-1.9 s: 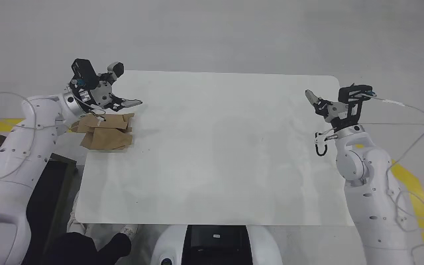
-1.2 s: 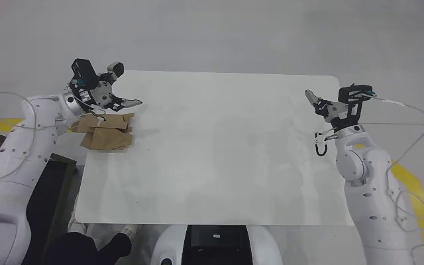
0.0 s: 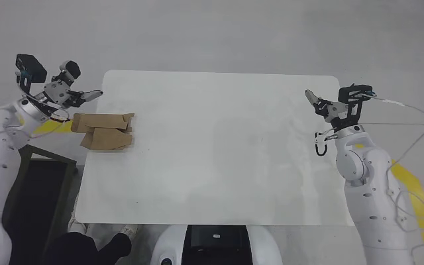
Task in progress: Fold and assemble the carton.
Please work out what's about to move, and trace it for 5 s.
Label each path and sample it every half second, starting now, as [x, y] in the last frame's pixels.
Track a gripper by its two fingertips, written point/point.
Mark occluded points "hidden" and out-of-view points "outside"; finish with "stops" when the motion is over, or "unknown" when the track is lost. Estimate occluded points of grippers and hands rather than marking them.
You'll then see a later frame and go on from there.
brown cardboard carton: [105, 131] [105, 131] [105, 131] [105, 131] [105, 131] [105, 131] [105, 131] [106, 130] [102, 122] [114, 104] [137, 89]
robot's left gripper: [74, 63]/[102, 93] [53, 78]/[79, 93] [44, 80]/[68, 90] [44, 85]/[68, 92] [35, 105]/[58, 99] [58, 129]/[70, 112] [75, 138]/[82, 116] [83, 136]/[84, 115] [79, 114]/[79, 114] [83, 85]/[83, 84] [102, 50]/[101, 50]

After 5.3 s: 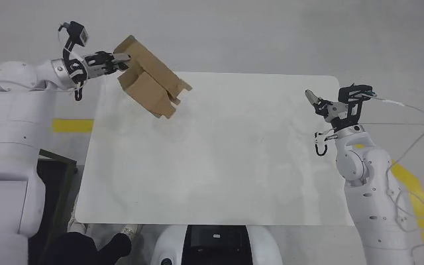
brown cardboard carton: [150, 79] [179, 113] [181, 115] [181, 115] [190, 125] [199, 134] [207, 144] [209, 151] [213, 160] [216, 157] [219, 147]
robot's left gripper: [131, 56]/[131, 56] [167, 85]/[167, 85] [170, 88]/[170, 88] [170, 88]/[170, 88] [178, 98]/[178, 98] [200, 111]/[200, 111] [206, 115]/[206, 114] [209, 120]/[209, 120] [215, 131]/[215, 131] [214, 129]/[214, 129] [211, 128]/[213, 125]
robot's right gripper: [304, 93]/[346, 85] [304, 93]/[346, 85] [304, 93]/[346, 85] [304, 93]/[346, 85] [282, 107]/[311, 95] [253, 122]/[270, 110] [243, 131]/[250, 122] [238, 138]/[242, 129] [229, 149]/[227, 141] [219, 149]/[219, 146] [216, 148]/[216, 148]

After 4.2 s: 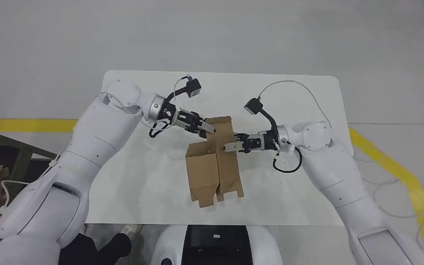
brown cardboard carton: [214, 162] [217, 153] [221, 143] [229, 129] [230, 128] [231, 122] [230, 107] [227, 103] [228, 101] [226, 101] [223, 117]
robot's left gripper: [216, 131]/[216, 131] [214, 129]/[214, 129] [200, 119]/[203, 112] [185, 109]/[186, 98] [186, 109]/[191, 99] [190, 110]/[195, 98] [196, 103]/[196, 83] [201, 107]/[202, 86] [208, 102]/[208, 92] [207, 96]/[207, 96] [206, 108]/[206, 107]
robot's right gripper: [226, 149]/[224, 142] [217, 148]/[217, 148] [220, 142]/[220, 142] [241, 119]/[241, 119] [243, 118]/[243, 118] [245, 107]/[245, 107] [245, 97]/[245, 97] [242, 98]/[242, 99] [242, 98]/[242, 98] [241, 94]/[241, 106] [266, 105]/[259, 123]

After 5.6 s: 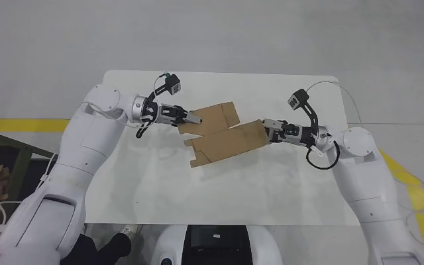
brown cardboard carton: [221, 134] [224, 133] [224, 139] [224, 143] [224, 143] [224, 142] [224, 141] [226, 134] [226, 131] [224, 133] [221, 135]
robot's left gripper: [202, 122]/[202, 121] [205, 121]/[205, 121] [205, 127]/[205, 127] [206, 129]/[206, 129] [207, 129]/[207, 129] [207, 129]/[207, 129] [206, 129]/[206, 128] [199, 131]/[200, 119] [195, 129]/[193, 116] [195, 127]/[192, 114] [194, 123]/[191, 109]
robot's right gripper: [265, 122]/[258, 133] [261, 127]/[255, 137] [262, 137]/[253, 144] [253, 141]/[247, 146] [247, 144]/[242, 148] [244, 145]/[242, 147] [243, 146]/[243, 146] [244, 138]/[244, 138] [242, 137]/[242, 137] [239, 139]/[239, 139] [238, 141]/[238, 141]

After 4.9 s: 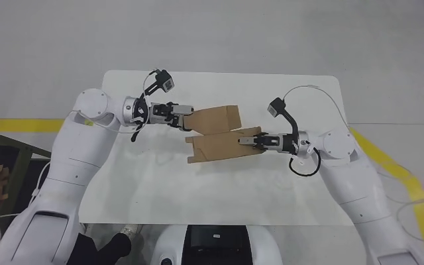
brown cardboard carton: [221, 134] [219, 136] [219, 136] [219, 137] [220, 139] [220, 141] [213, 141] [209, 142] [212, 144] stops
robot's left gripper: [194, 123]/[192, 109] [195, 124]/[194, 111] [198, 124]/[199, 115] [198, 123]/[199, 118] [199, 122]/[199, 121] [203, 128]/[203, 128] [206, 132]/[206, 132] [206, 133]/[206, 133] stops
robot's right gripper: [238, 141]/[238, 141] [236, 142]/[236, 142] [236, 142]/[236, 142] [236, 141]/[236, 141] [238, 140]/[238, 140] [261, 121]/[253, 127] [261, 128]/[248, 127] [259, 127]/[246, 126] [240, 138]/[231, 139] [234, 139]/[225, 144] [245, 133]/[226, 142]

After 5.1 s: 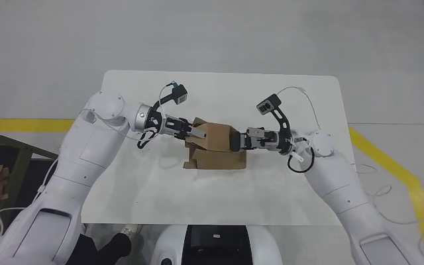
brown cardboard carton: [213, 146] [215, 145] [208, 144] [209, 144] [212, 144] [215, 143] [219, 141] [220, 141] [221, 140] [221, 138] [219, 136]
robot's left gripper: [206, 136]/[207, 136] [206, 136]/[207, 136] [206, 136]/[206, 136] [206, 136]/[206, 136] [206, 136]/[206, 136] [207, 136]/[207, 136] [206, 136]/[206, 136] [206, 136]/[206, 136] [206, 136]/[206, 136] [201, 138]/[204, 133] [200, 137]/[199, 131]
robot's right gripper: [250, 131]/[228, 141] [254, 129]/[230, 140] [239, 135]/[223, 144] [235, 130]/[219, 142] [243, 122]/[220, 141] [243, 125]/[223, 137] [231, 130]/[223, 134] [222, 133]/[219, 134] [219, 135]/[219, 135] [219, 132]/[219, 132] [217, 130]/[217, 130]

